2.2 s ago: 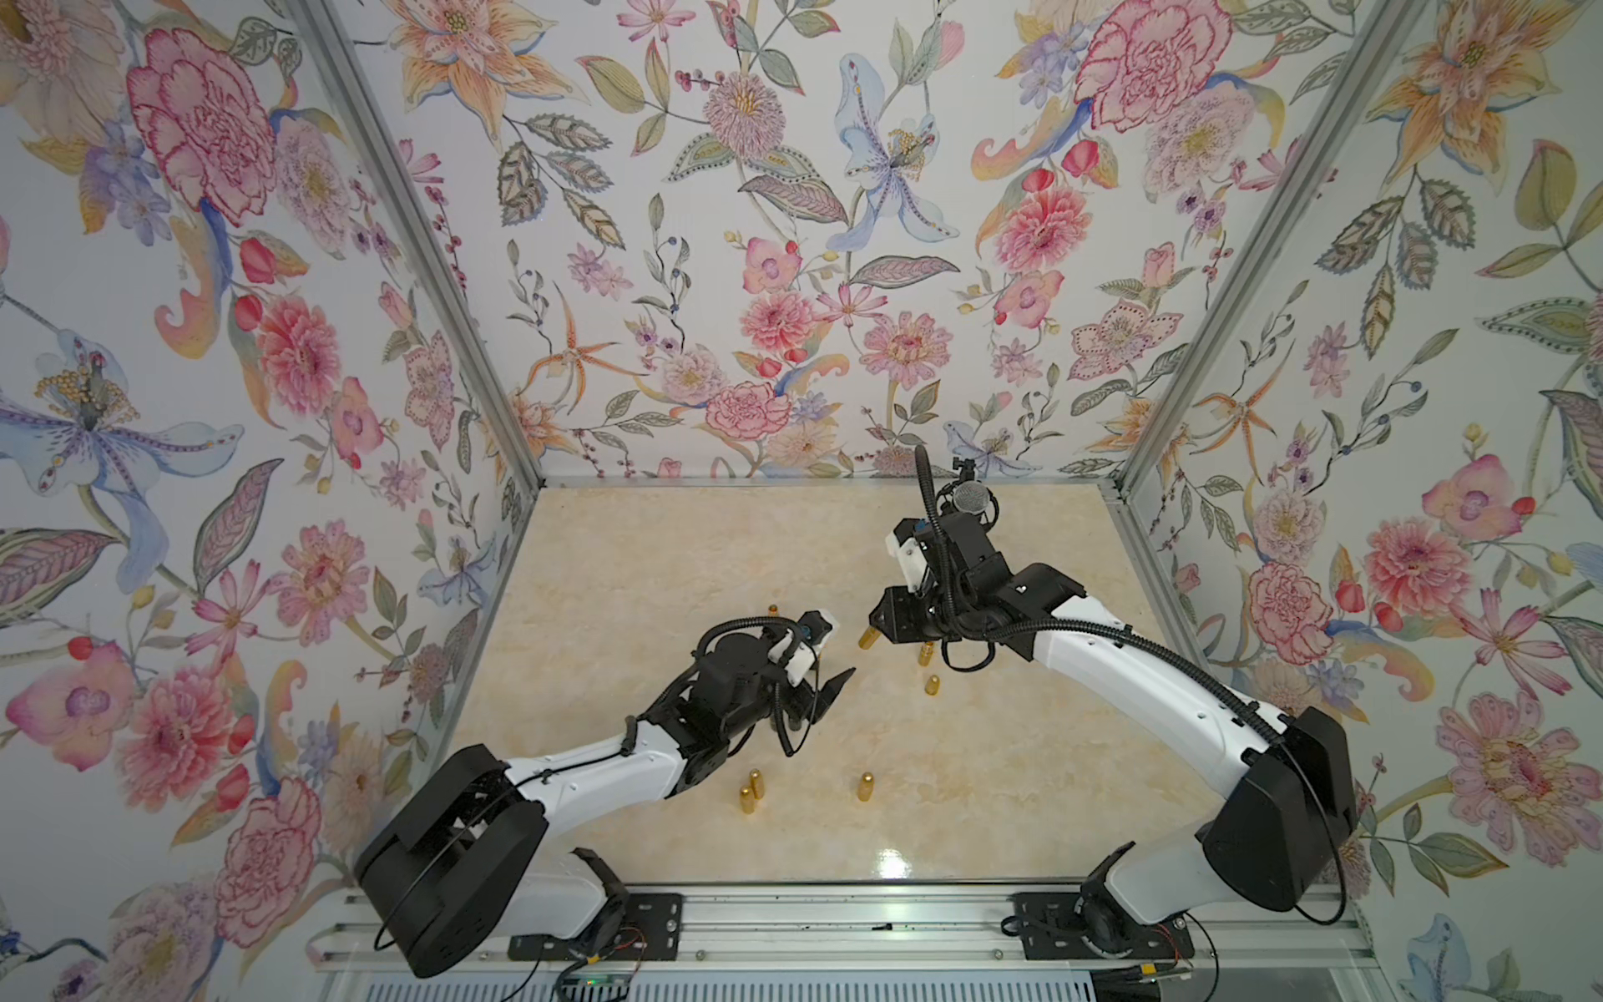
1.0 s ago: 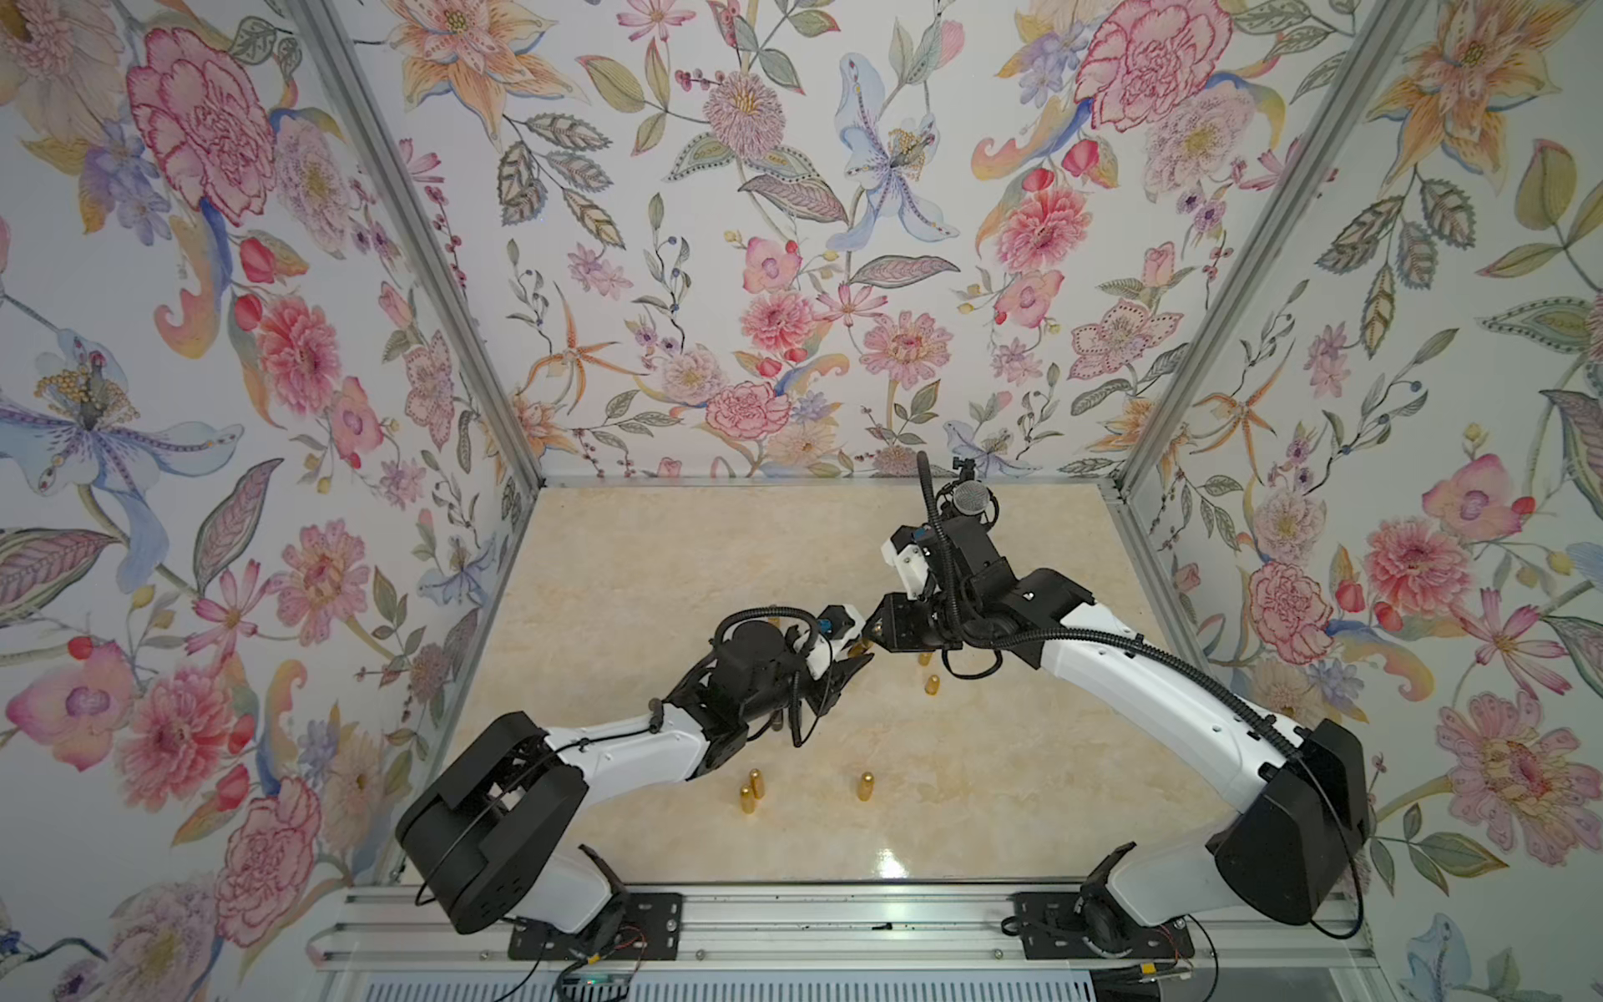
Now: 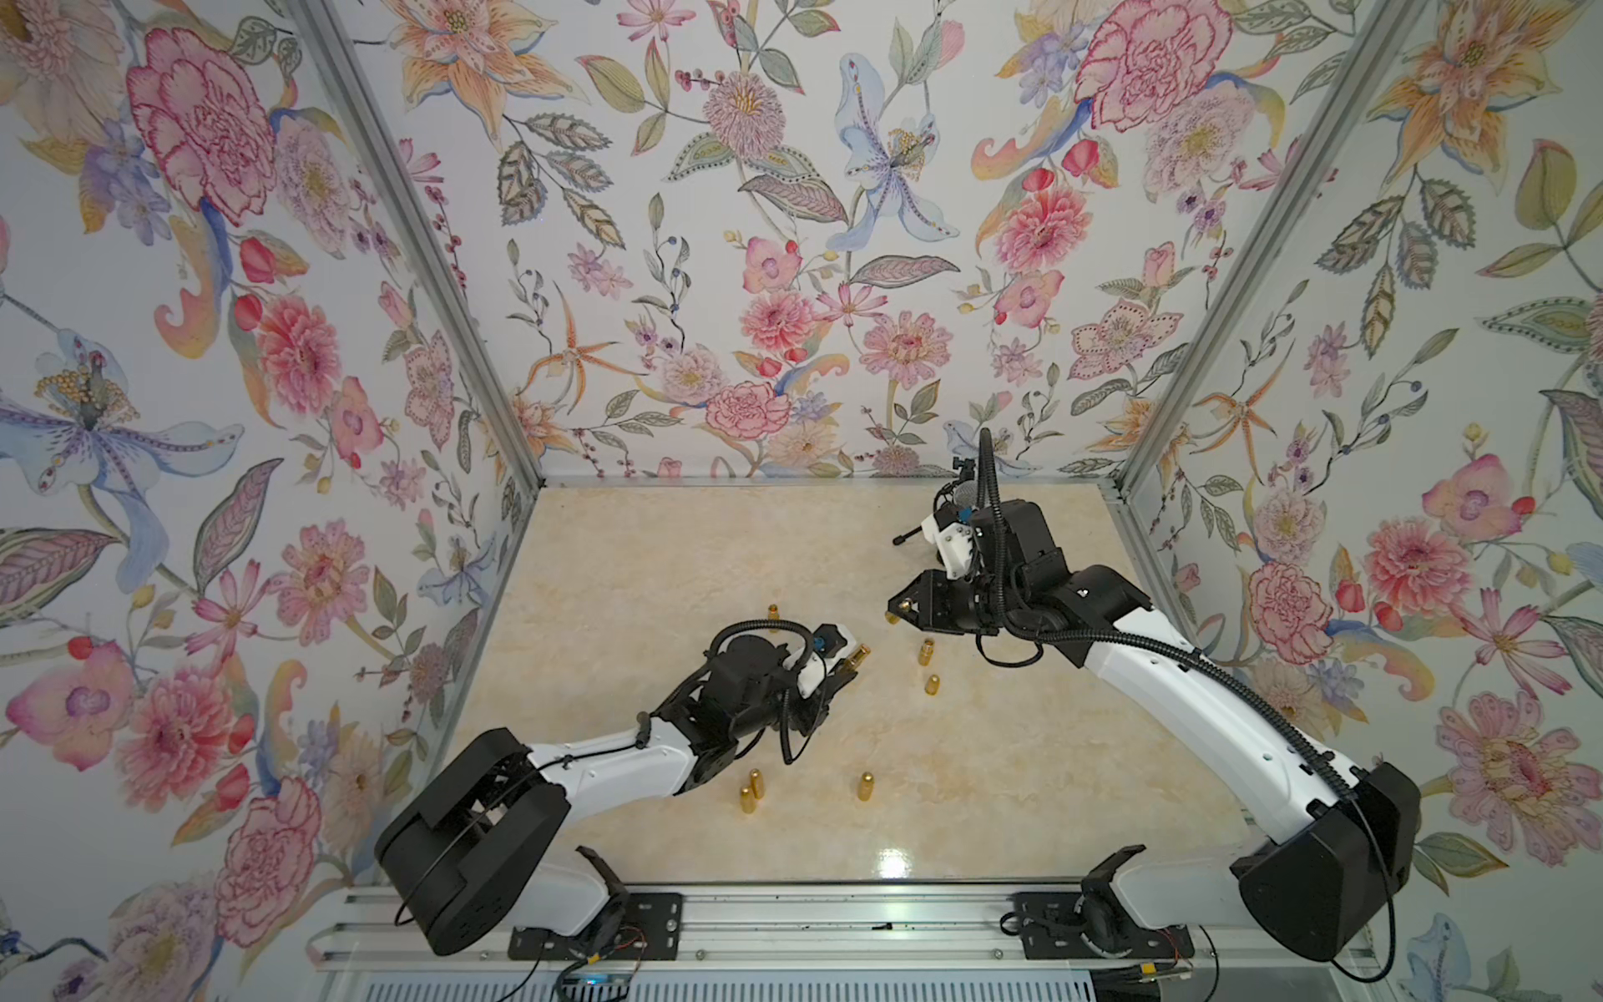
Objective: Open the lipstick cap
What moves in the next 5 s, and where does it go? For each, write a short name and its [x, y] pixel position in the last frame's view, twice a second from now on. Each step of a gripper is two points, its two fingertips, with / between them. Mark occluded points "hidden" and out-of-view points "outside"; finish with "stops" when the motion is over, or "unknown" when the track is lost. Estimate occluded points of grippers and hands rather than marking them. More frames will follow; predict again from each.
small gold lipstick cap: [892, 619] [907, 631] hidden hidden hidden [897, 704] stops
robot's left gripper: [847, 662]/[856, 674] [830, 667]/[839, 679] [822, 667]/[832, 678] [822, 667]/[832, 678] [822, 667]/[832, 679] [829, 657]/[839, 668] [838, 644]/[848, 655] [840, 649]/[849, 660] [840, 646]/[849, 658] [837, 643]/[852, 661] [809, 624]/[857, 675]
robot's right gripper: [889, 607]/[898, 609] [899, 678]/[910, 677] [888, 696]/[899, 694] [890, 702]/[901, 699] [885, 702]/[909, 696] [867, 637]/[893, 636] [839, 637]/[861, 638] [834, 633]/[847, 634] [833, 634]/[846, 635] [838, 632]/[846, 632] [860, 624]/[869, 623]

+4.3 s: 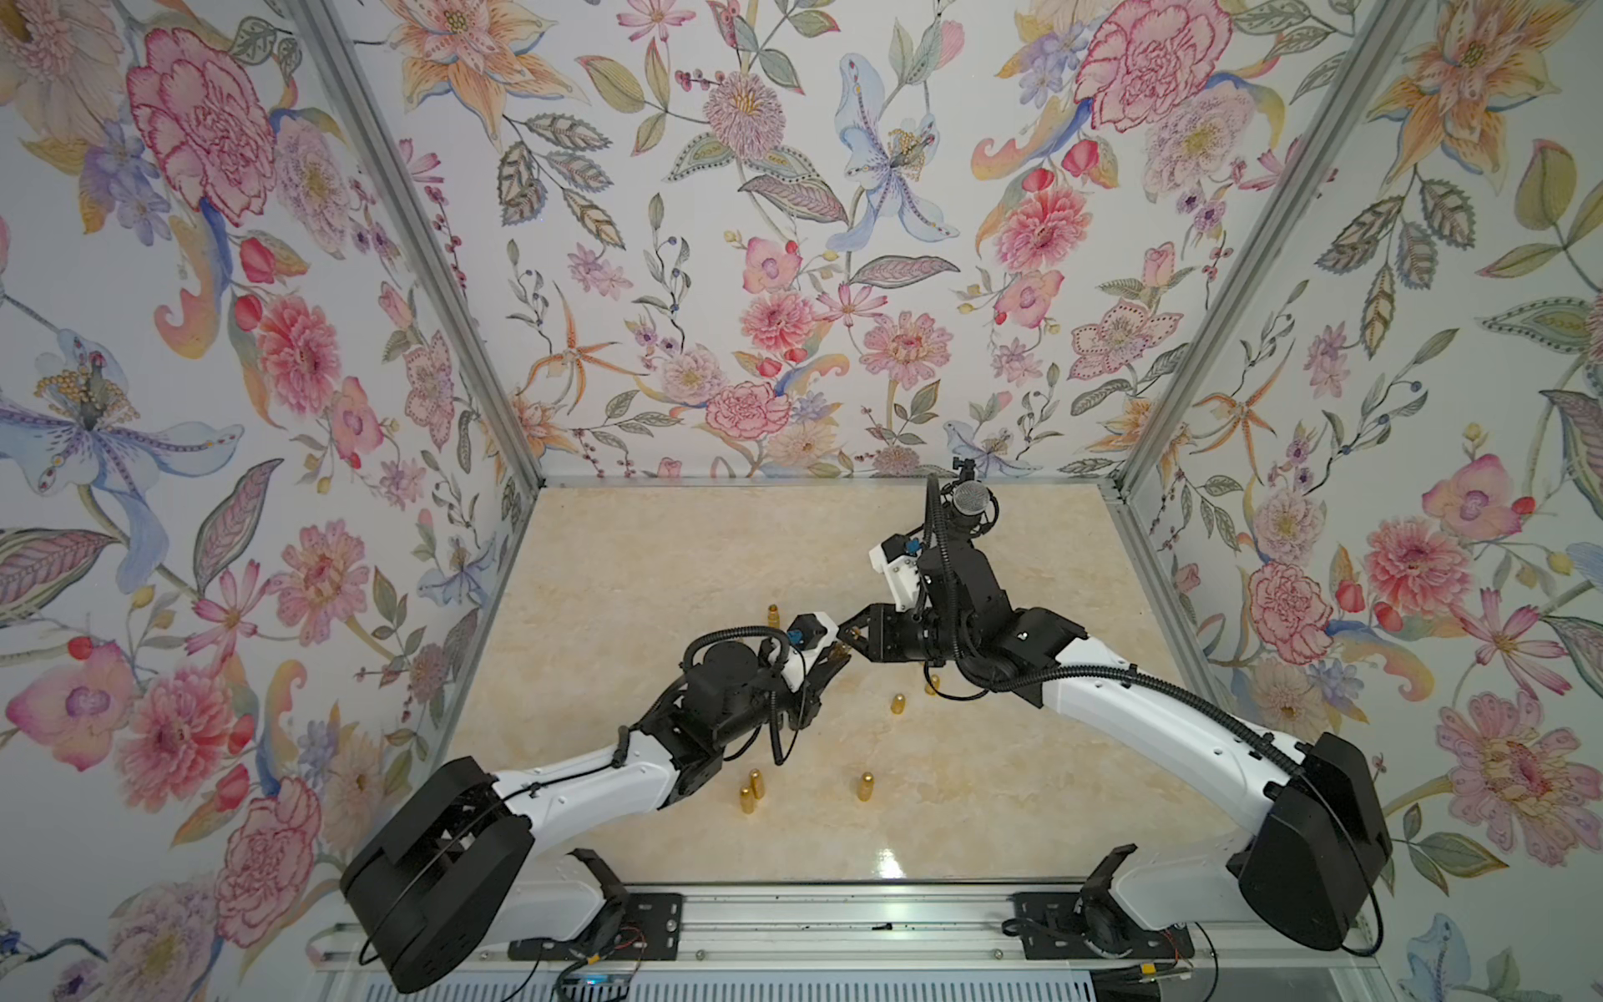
slim gold lipstick body: [844, 641] [852, 643] [864, 659] hidden hidden hidden hidden hidden hidden [884, 676] [884, 676]
robot's left gripper: [840, 647]/[849, 658] [823, 631]/[863, 678] [791, 631]/[842, 679] [778, 645]/[830, 689] [776, 645]/[828, 689] [776, 646]/[828, 690] [768, 641]/[823, 683] [726, 630]/[788, 659] [710, 628]/[773, 652] stops
robot's right gripper: [837, 633]/[845, 633] [844, 626]/[853, 626] [862, 644]/[872, 643] [870, 660]/[880, 657] [873, 663]/[884, 660] [873, 669]/[890, 665] [860, 645]/[890, 638] [805, 653]/[833, 638] [799, 650]/[825, 633] stops

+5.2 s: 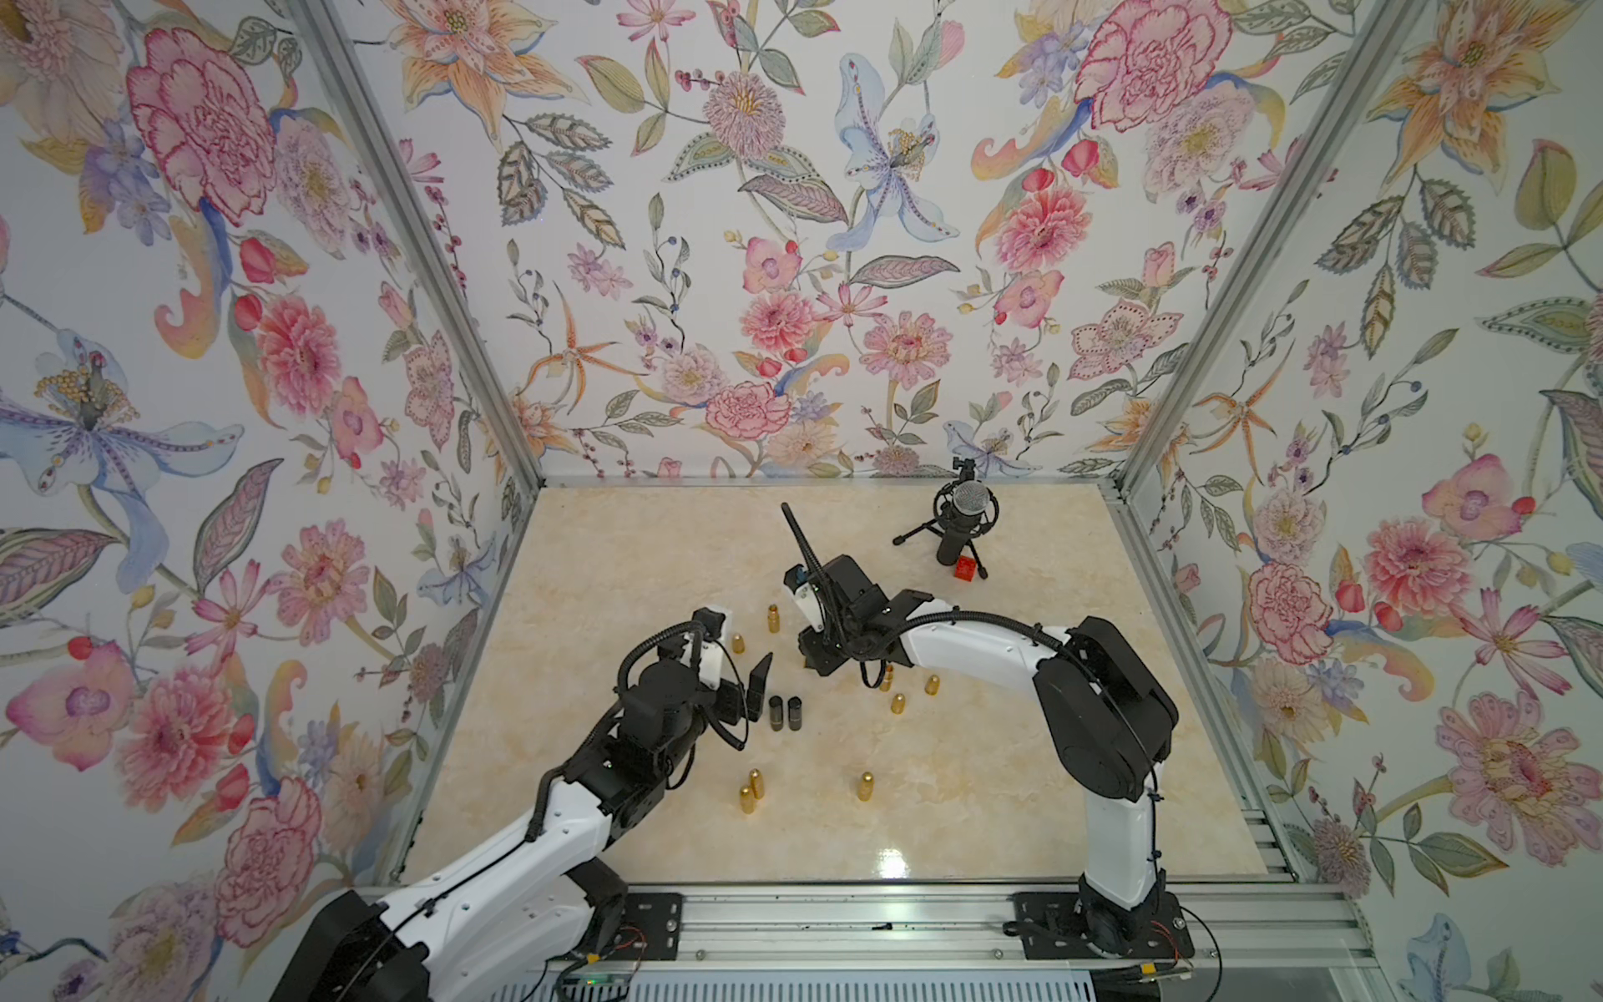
black and gold lipstick body: [811, 661] [822, 644] stops
square gold lipstick cap: hidden hidden [847, 629] [844, 636] [845, 635] [849, 631] hidden hidden [909, 624] hidden hidden
robot's left gripper: [707, 632]/[769, 655] [717, 630]/[777, 658] [798, 632]/[839, 674] [824, 631]/[848, 657] [833, 638]/[846, 654] [840, 638]/[851, 652] [839, 644]/[850, 658] [836, 646]/[847, 661] [821, 652]/[833, 666] stops
robot's right gripper: [801, 650]/[815, 639] [817, 628]/[832, 621] [839, 621]/[856, 618] [832, 632]/[850, 630] [828, 630]/[849, 629] [832, 628]/[859, 620] [837, 633]/[848, 629] [848, 623]/[859, 620] [924, 643]/[937, 643] [951, 723]/[966, 724] [938, 722]/[953, 723]

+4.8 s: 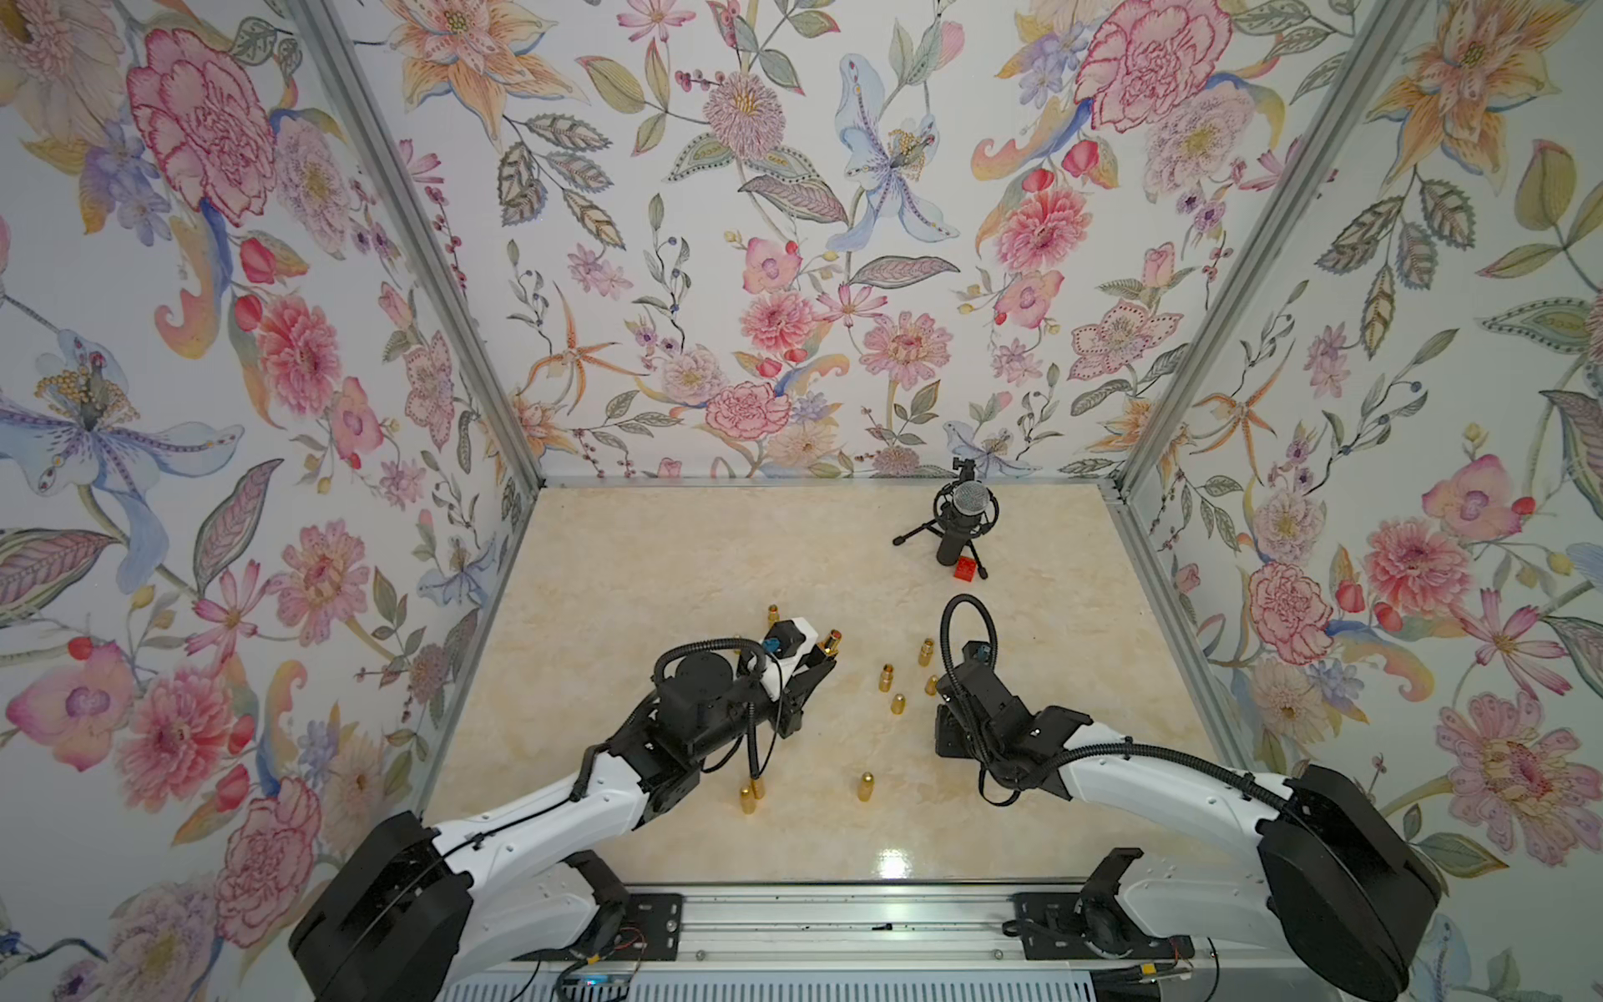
black and gold lipstick body: [829, 646] [829, 646] [833, 646] [844, 644] [847, 648] [847, 649] [870, 677] [899, 721] hidden hidden hidden
robot's left gripper: [822, 649]/[834, 663] [821, 650]/[833, 664] [825, 650]/[837, 664] [842, 649]/[854, 663] [844, 655]/[855, 670] [844, 656]/[855, 671] [819, 634]/[863, 690] [780, 640]/[833, 688] [775, 639]/[829, 684] stops
robot's right gripper: [943, 722]/[958, 723] [934, 726]/[957, 728] [900, 661]/[931, 661] [849, 658]/[870, 654] [842, 647]/[854, 645] [844, 647]/[852, 645] [871, 650]/[880, 648] [903, 715]/[912, 711] [910, 728]/[921, 724] [911, 730]/[928, 725] [893, 716]/[924, 706]

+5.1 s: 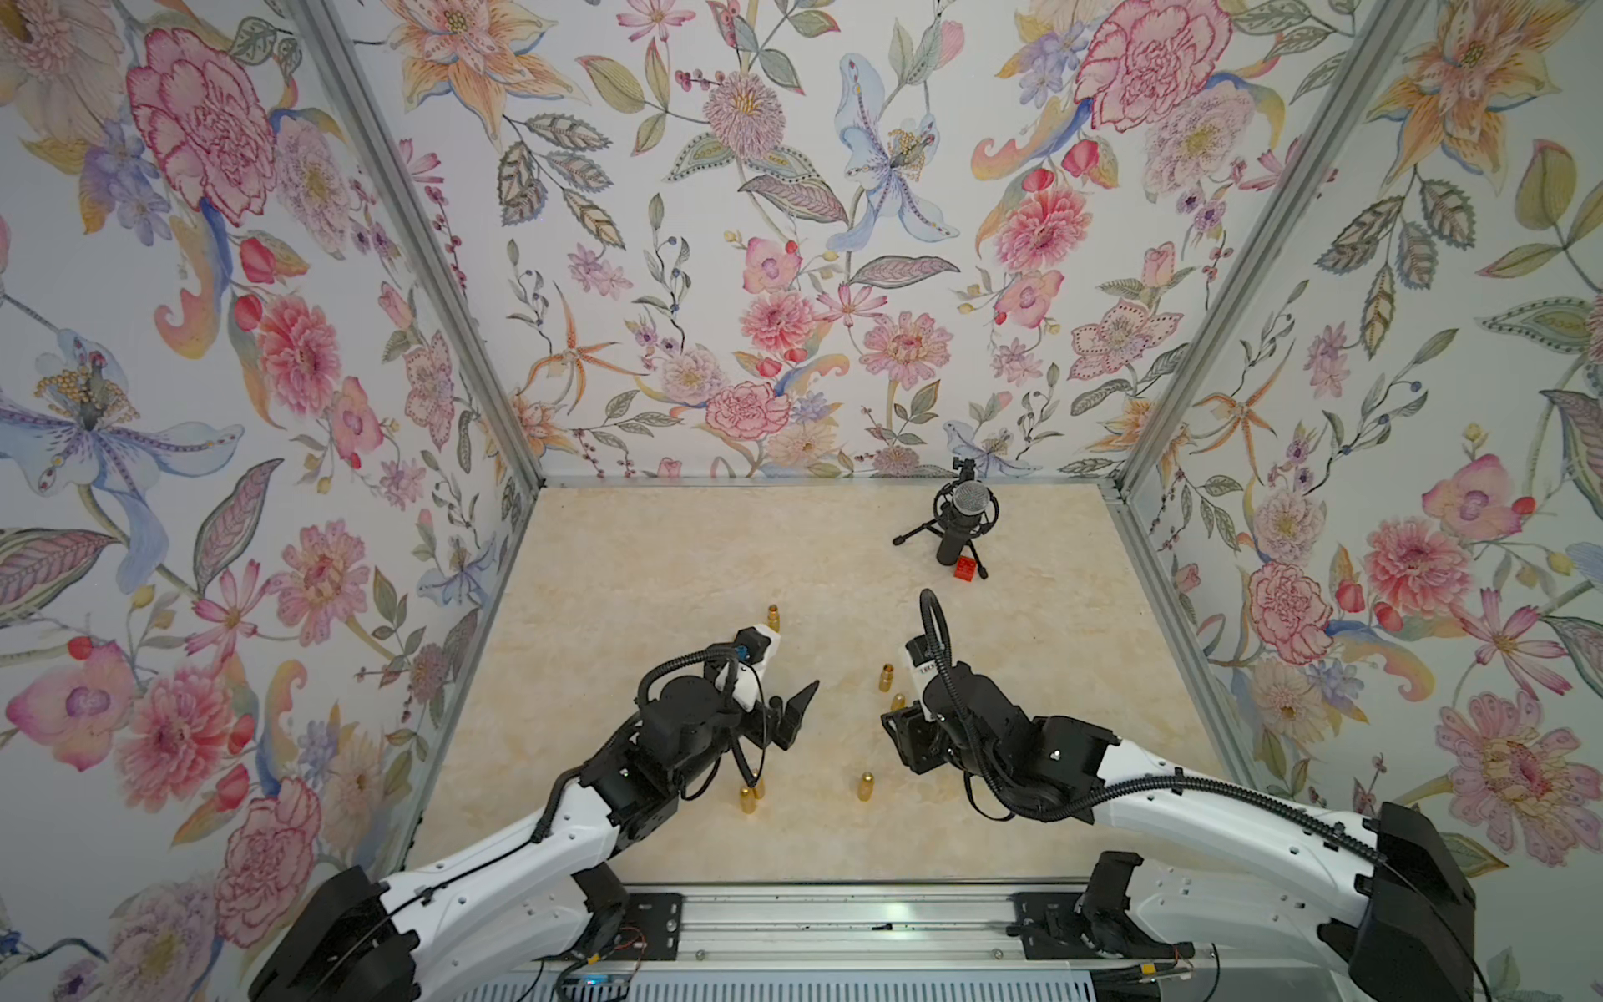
round gold lipstick body: [867, 789] [867, 789] [867, 789] [867, 789] [867, 789] [873, 774] [884, 765] [897, 762] [904, 777] [909, 777] hidden
round gold lipstick cap: [867, 779] hidden hidden hidden hidden [887, 759] [894, 758] [907, 757] [914, 772] [917, 772] hidden
robot's left gripper: [761, 644]/[817, 685] [750, 650]/[808, 688] [747, 650]/[806, 687] [747, 650]/[806, 687] [747, 650]/[806, 687] [757, 651]/[813, 694] [797, 672]/[842, 719] [865, 733]/[893, 773] [878, 773]/[899, 807] [881, 776]/[897, 805] [888, 774]/[896, 790]
robot's right gripper: [883, 720]/[913, 709] [856, 776]/[883, 755] [852, 780]/[874, 763] [857, 785]/[872, 773] [857, 783]/[869, 773] [867, 722]/[880, 716] [900, 705]/[919, 702] [954, 692]/[977, 697] [961, 702]/[985, 708] stops

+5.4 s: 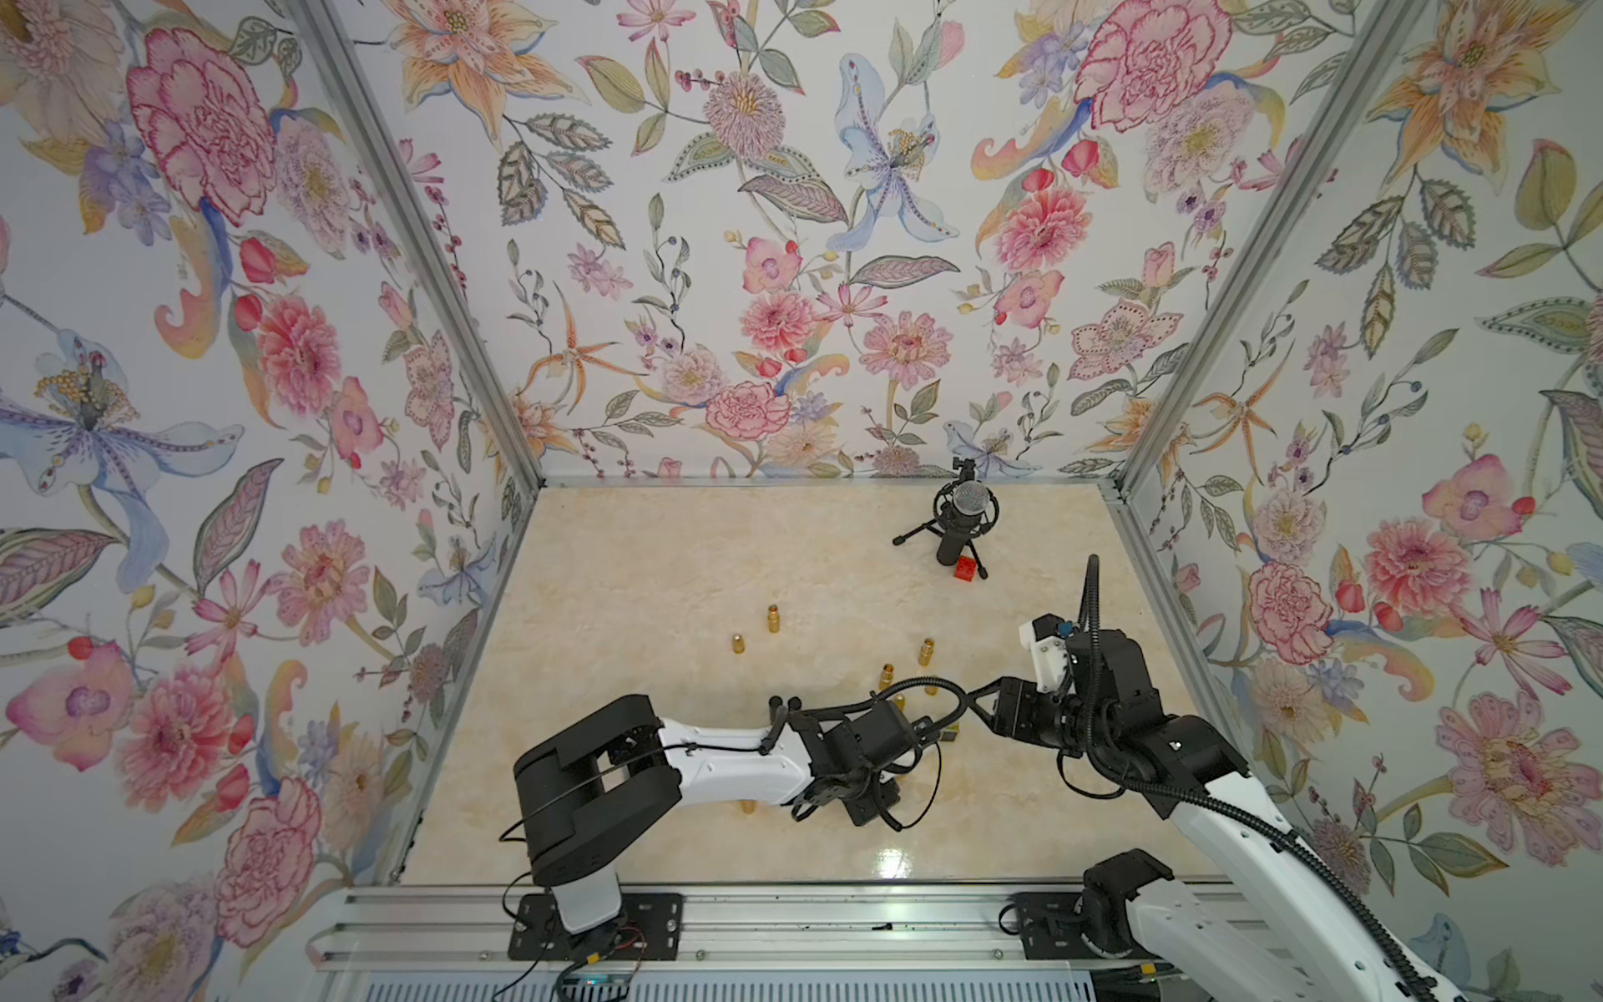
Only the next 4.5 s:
round gold lipstick body: hidden [877, 691] [859, 694] [864, 693] [868, 692] [859, 697] [850, 694] [841, 688] stops
round gold lipstick cap: hidden [884, 684] [869, 686] [875, 685] [881, 684] [914, 670] hidden hidden hidden hidden
robot's left gripper: [878, 777]/[886, 790] [862, 702]/[872, 713] [859, 685]/[870, 697] [862, 688]/[872, 701] [861, 691]/[871, 704] [851, 702]/[860, 715] [834, 691]/[844, 702] stops
robot's right gripper: [968, 699]/[993, 706] [924, 692]/[950, 701] [863, 674]/[879, 679] [860, 675]/[872, 677] [865, 676]/[873, 677] [897, 658]/[905, 659] [919, 739]/[930, 738] [949, 775]/[962, 774] stops

